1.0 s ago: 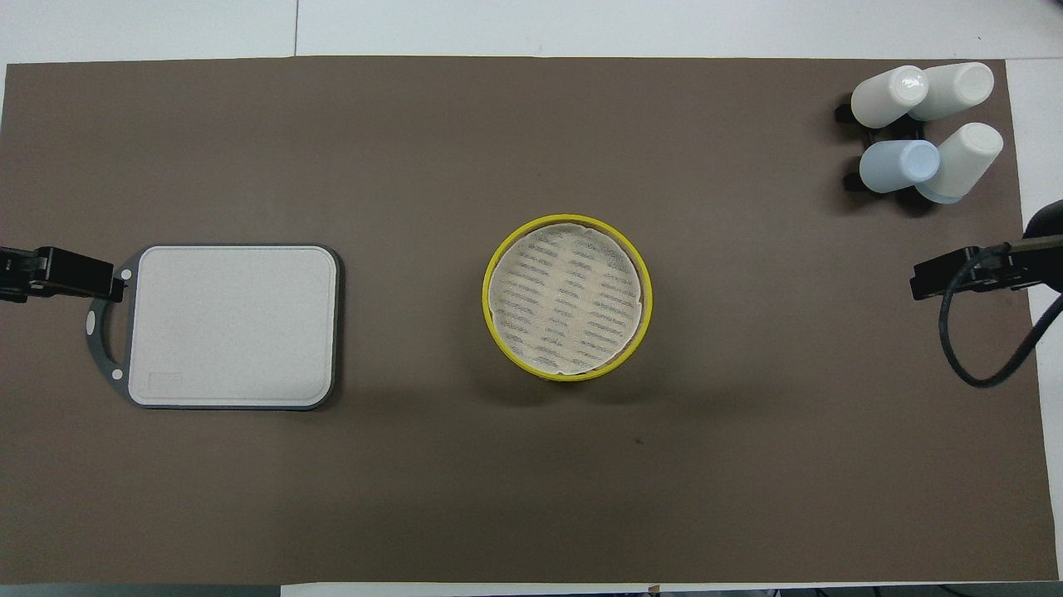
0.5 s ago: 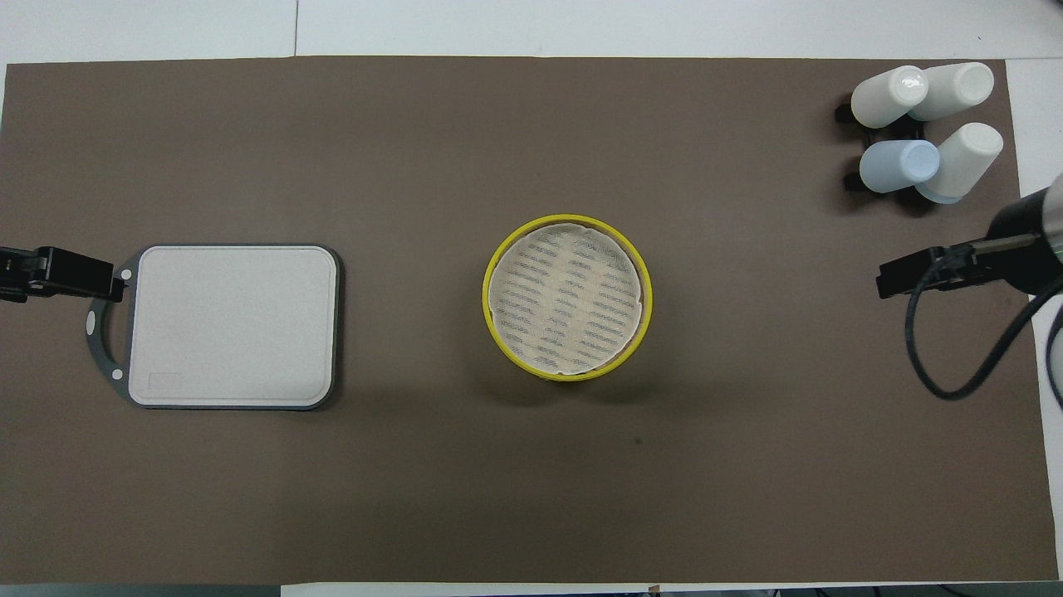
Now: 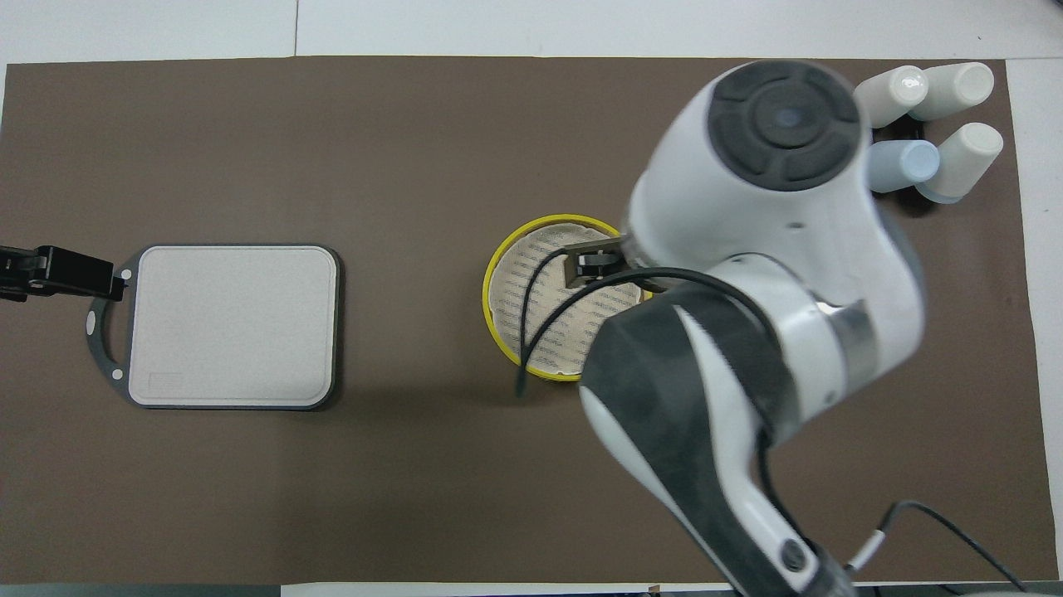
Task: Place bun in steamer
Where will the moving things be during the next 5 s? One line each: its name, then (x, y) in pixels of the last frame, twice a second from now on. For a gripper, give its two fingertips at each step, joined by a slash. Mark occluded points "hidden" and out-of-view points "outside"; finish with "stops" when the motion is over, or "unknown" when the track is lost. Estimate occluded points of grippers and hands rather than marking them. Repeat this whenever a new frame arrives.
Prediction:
yellow-rimmed steamer lid: (568, 297) (568, 297) (568, 297) (570, 297) (645, 277) (935, 242) (968, 251) (962, 267) (960, 269) (957, 267) (887, 255)
robot's left gripper: (112, 288)/(21, 290) (112, 288)/(21, 290) (112, 288)/(21, 290) (112, 288)/(21, 290) (112, 288)/(21, 289) (175, 275)/(87, 282) (510, 283)/(440, 300) (586, 318)/(524, 325) (582, 323)/(537, 327) (565, 314)/(542, 317) (477, 283)/(452, 289)
robot's right gripper: (677, 273)/(595, 281) (519, 301)/(451, 305) (510, 306)/(462, 308) (493, 310)/(486, 310) (550, 288)/(543, 288) (829, 266)/(821, 269) (910, 288)/(903, 291) (899, 308)/(892, 311) (897, 309)/(890, 311) (894, 307)/(887, 310) (841, 295)/(835, 298)

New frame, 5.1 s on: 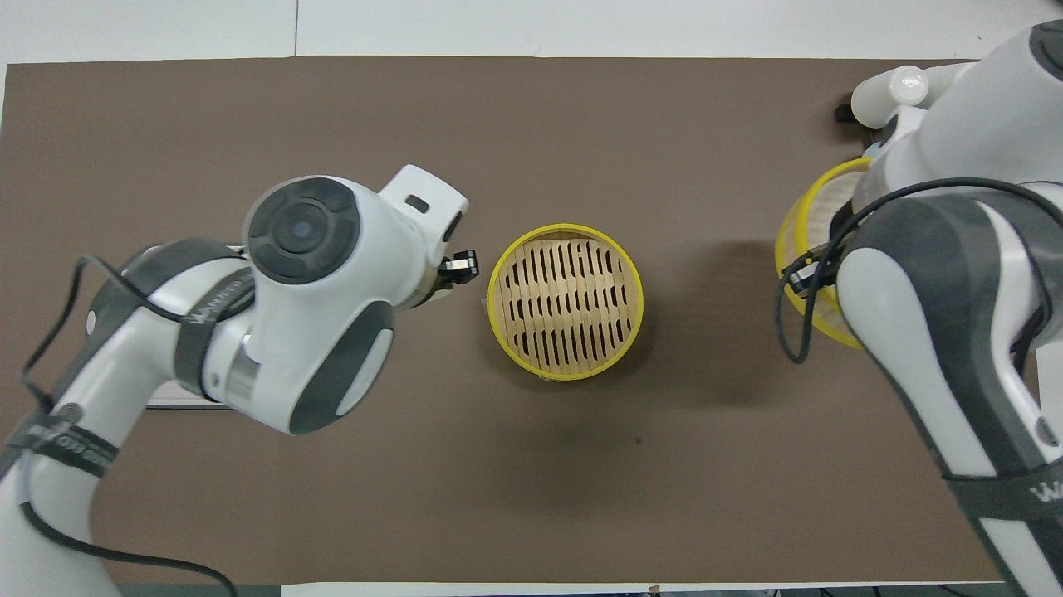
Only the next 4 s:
yellow-rimmed steamer lid: (879, 254) (643, 280) (577, 291) (569, 296) stops
small white bun: hidden (259, 285) (220, 316) (231, 325) stops
robot's left gripper: (455, 279)/(429, 285) (234, 288)/(208, 288) (239, 331)/(217, 328) (248, 332)/(204, 326) (180, 291)/(108, 288) (106, 295)/(14, 298) (98, 304)/(5, 307) (102, 292)/(9, 295) (98, 290)/(4, 291)
robot's right gripper: (816, 289)/(810, 292) (526, 319)/(520, 321) (500, 317)/(495, 319) (492, 318)/(486, 319) (500, 311)/(466, 319) (684, 286)/(605, 293) (922, 308)/(828, 312) (958, 272)/(868, 277) (975, 268)/(884, 271)

